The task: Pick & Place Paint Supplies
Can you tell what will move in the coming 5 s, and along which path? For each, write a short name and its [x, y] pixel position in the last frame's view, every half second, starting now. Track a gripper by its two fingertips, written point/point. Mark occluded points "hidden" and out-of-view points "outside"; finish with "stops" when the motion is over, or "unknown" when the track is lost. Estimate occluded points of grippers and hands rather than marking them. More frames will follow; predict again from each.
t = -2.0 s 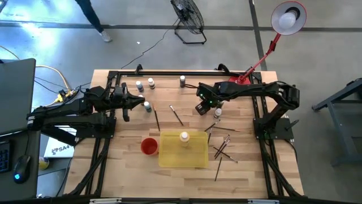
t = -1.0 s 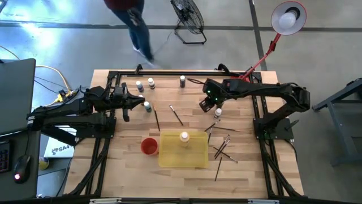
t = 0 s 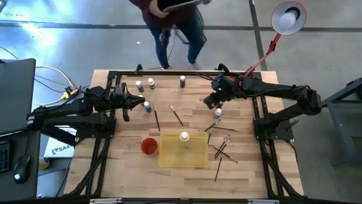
red paint bottle: hidden [208, 101] [202, 103] [200, 114] [200, 126] [200, 130] [201, 132] [201, 133] hidden hidden hidden
robot's right gripper: [209, 98]/[212, 96] [208, 101]/[211, 99] [204, 102]/[206, 100] [203, 113]/[205, 110] [203, 125]/[205, 122] [202, 129]/[205, 126] [204, 131]/[206, 128] [204, 132]/[207, 130] [202, 137]/[204, 134] [196, 135]/[199, 132] [195, 132]/[198, 129]

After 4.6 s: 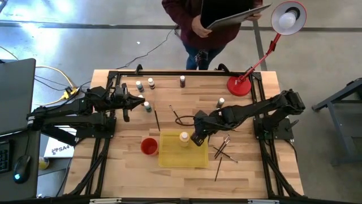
robot's right gripper: [196, 134]/[198, 131] [195, 132]/[198, 129] [196, 133]/[198, 130] [195, 138]/[198, 135] [195, 138]/[198, 135] [195, 140]/[200, 134] [195, 140]/[200, 133] [197, 140]/[201, 134] [203, 125]/[205, 122] [222, 115]/[224, 113] [219, 113]/[221, 112]

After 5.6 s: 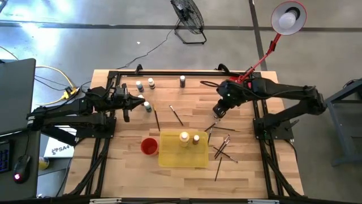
robot's right gripper: [217, 106]/[217, 105] [215, 113]/[215, 113] [220, 114]/[222, 112] [216, 113]/[221, 112] [216, 115]/[222, 113] [212, 111]/[217, 109] [210, 112]/[215, 110] [208, 115]/[212, 113] [205, 115]/[209, 111] [210, 108]/[215, 106] [208, 112]/[214, 110]

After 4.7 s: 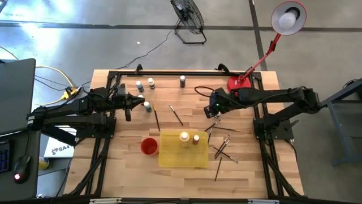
robot's right gripper: [210, 110]/[215, 108] [210, 115]/[215, 113] [217, 114]/[222, 112] [214, 114]/[220, 112] [215, 116]/[221, 114] [214, 116]/[219, 114] [207, 119]/[212, 116] [202, 123]/[207, 120] [198, 122]/[202, 119] [199, 122]/[201, 120] [204, 120]/[206, 118]

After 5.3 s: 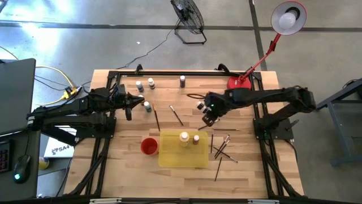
purple paint bottle: [204, 108] [210, 111] [212, 123] stops
robot's left gripper: [145, 99]/[146, 99] [159, 102]/[159, 107] [184, 112]/[181, 117] [194, 117]/[191, 122] [198, 113]/[193, 122] [199, 114]/[195, 125] [199, 116]/[196, 126] [200, 115]/[197, 126] [206, 116]/[204, 126] stops
robot's right gripper: [207, 116]/[210, 114] [217, 117]/[218, 114] [220, 127]/[221, 123] [218, 128]/[219, 124] [217, 127]/[218, 123] [218, 129]/[219, 125] stops

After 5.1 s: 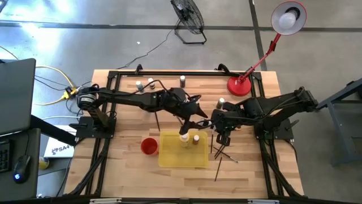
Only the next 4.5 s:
purple paint bottle: [211, 124] [211, 124] [210, 124] [210, 124] [209, 125] [212, 120] [214, 117] stops
robot's left gripper: [208, 118]/[205, 128] [208, 119]/[205, 129] [207, 119]/[205, 129] [207, 122]/[205, 127] [207, 121]/[206, 126] [208, 118]/[207, 123] [211, 115]/[209, 120] stops
robot's right gripper: [216, 130]/[217, 126] [216, 130]/[217, 126] [215, 130]/[216, 126] [215, 130]/[216, 126] [216, 134]/[218, 125] [234, 132]/[237, 125] [235, 119]/[237, 116] [228, 120]/[229, 118] [231, 123]/[232, 121] [229, 127]/[229, 125]

